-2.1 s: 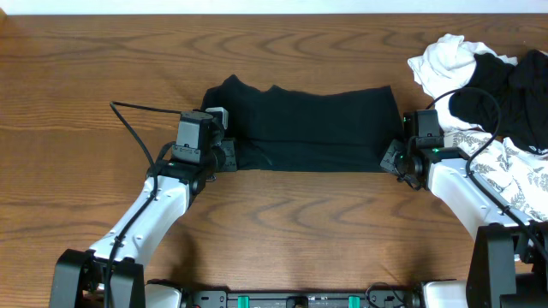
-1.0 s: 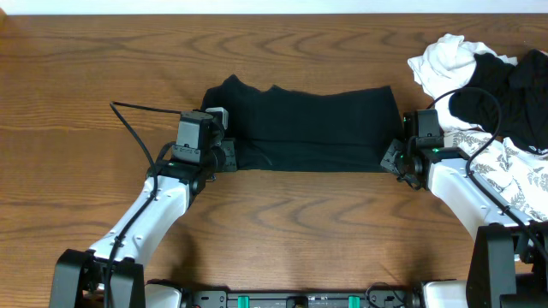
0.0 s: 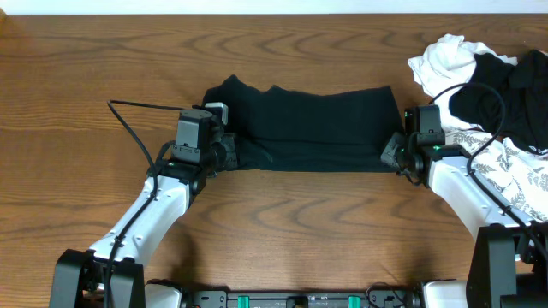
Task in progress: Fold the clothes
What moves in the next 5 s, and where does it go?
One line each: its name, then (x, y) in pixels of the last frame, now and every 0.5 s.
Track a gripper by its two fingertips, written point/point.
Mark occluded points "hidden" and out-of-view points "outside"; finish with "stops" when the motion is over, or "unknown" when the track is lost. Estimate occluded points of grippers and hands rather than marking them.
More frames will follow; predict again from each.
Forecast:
robot's left gripper: (234, 140)/(234, 140) (224, 133)/(224, 133) (224, 131)/(225, 131) (217, 127)/(231, 127) (212, 128)/(235, 127) (205, 147)/(221, 144) (184, 80)/(208, 73) (206, 78)/(230, 71) (212, 77)/(235, 72) (213, 76)/(236, 71) (208, 79)/(233, 75)
robot's right gripper: (395, 152)/(395, 152) (395, 133)/(395, 133) (393, 131)/(393, 131) (390, 123)/(395, 126) (382, 118)/(388, 121) (379, 133)/(389, 136) (398, 73)/(425, 78) (380, 83)/(410, 90) (372, 84)/(400, 91) (370, 83)/(398, 89) (365, 84)/(393, 89)

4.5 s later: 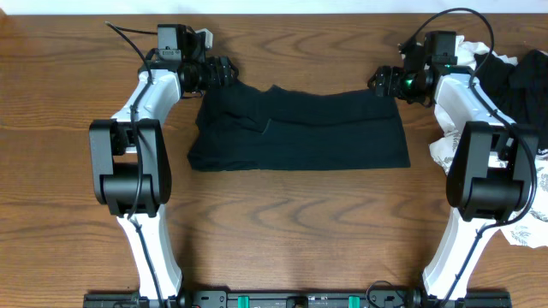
robot's left gripper: (213, 76)/(236, 71) (208, 79)/(233, 75) (219, 80)/(223, 80) (221, 80)/(221, 79) (214, 77)/(215, 77) (206, 85)/(215, 82) (214, 87)/(214, 87) (210, 83)/(210, 82) (211, 81)/(211, 81) (204, 85)/(218, 80) (208, 86)/(223, 82)

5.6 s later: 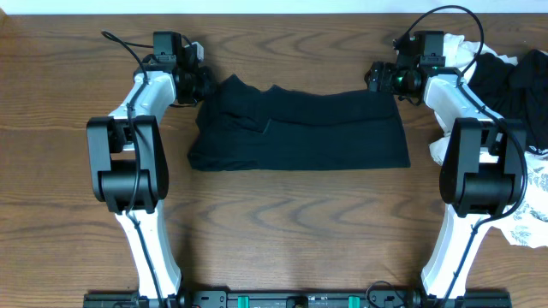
robot's right gripper: (367, 76)/(394, 81) (370, 71)/(394, 78) (370, 75)/(390, 82) (372, 78)/(390, 85) (384, 83)/(395, 88) (388, 86)/(393, 89) (384, 86)/(392, 89) (382, 87)/(390, 90) (382, 89)/(385, 91) (384, 90)/(384, 90) (388, 94)/(388, 94)

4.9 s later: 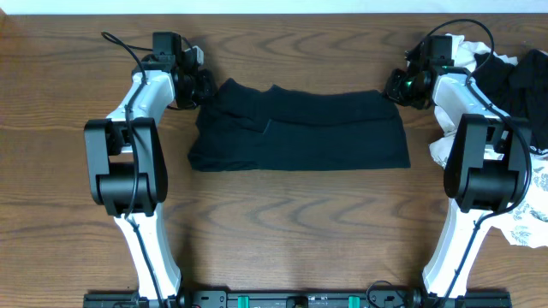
robot's left gripper: (215, 92)/(216, 92) (213, 92)/(214, 92) (213, 104)/(214, 104) (214, 113)/(214, 113) (213, 118)/(213, 118) (205, 122)/(206, 121) stops
robot's right gripper: (387, 93)/(387, 93) (389, 93)/(390, 94) (398, 94)/(398, 94) (399, 102)/(400, 103) (399, 105)/(402, 106) (399, 106)/(402, 107) (381, 92)/(388, 95) (382, 101)/(389, 103) (387, 104)/(387, 104) (387, 110)/(387, 110) (393, 116)/(393, 116)

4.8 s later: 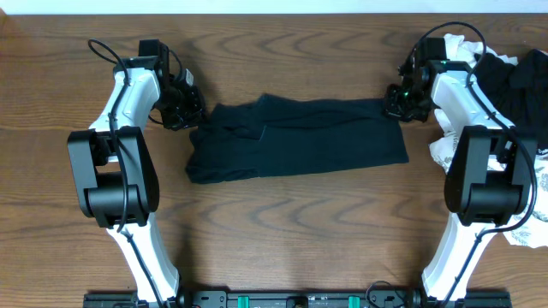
robot's left gripper: (205, 120)/(206, 120) (205, 120)/(206, 120) (201, 111)/(201, 111) (196, 117)/(206, 112) (199, 80)/(217, 74) (213, 98)/(230, 92) (212, 100)/(229, 95) (214, 100)/(231, 96) (223, 99)/(224, 99) (219, 103)/(220, 102) (218, 113)/(219, 113)

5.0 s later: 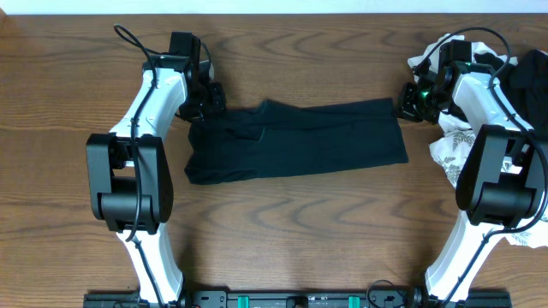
robot's left gripper: (218, 113)/(219, 113) (216, 107)/(217, 107) (214, 112)/(214, 111) (203, 82)/(223, 79) (216, 95)/(234, 94) (228, 101)/(229, 101) (223, 93)/(224, 93) (220, 117)/(221, 117) (217, 130)/(219, 130) (215, 137)/(219, 137) (217, 135)/(218, 135)
robot's right gripper: (394, 113)/(394, 113) (394, 113)/(394, 113) (394, 113)/(394, 113) (394, 114)/(394, 114) (390, 114)/(390, 114) (390, 114)/(390, 114) (391, 114)/(391, 114) (391, 115)/(391, 115) (396, 118)/(397, 118) (398, 118)/(400, 119) (402, 107)/(409, 110)

